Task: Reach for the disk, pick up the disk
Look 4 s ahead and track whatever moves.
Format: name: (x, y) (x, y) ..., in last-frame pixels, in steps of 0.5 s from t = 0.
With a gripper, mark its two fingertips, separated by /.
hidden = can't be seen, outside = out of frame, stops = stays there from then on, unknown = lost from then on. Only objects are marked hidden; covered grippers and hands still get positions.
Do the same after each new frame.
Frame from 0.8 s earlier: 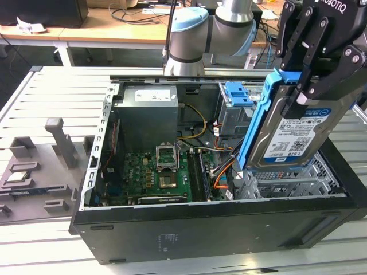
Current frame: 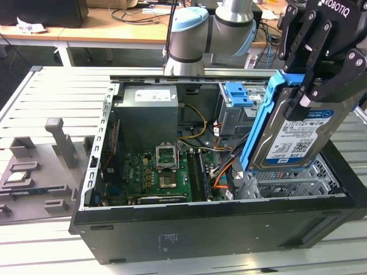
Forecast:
hard disk in blue caddy: (302, 121) (303, 123) (304, 125) (307, 127) (309, 129) (311, 131) stops
black Robotiq gripper: (295, 117)/(291, 108) (297, 119)/(293, 110) (298, 121)/(294, 112) (300, 123)/(296, 114) (303, 126)/(299, 117) (305, 128)/(301, 119) stops

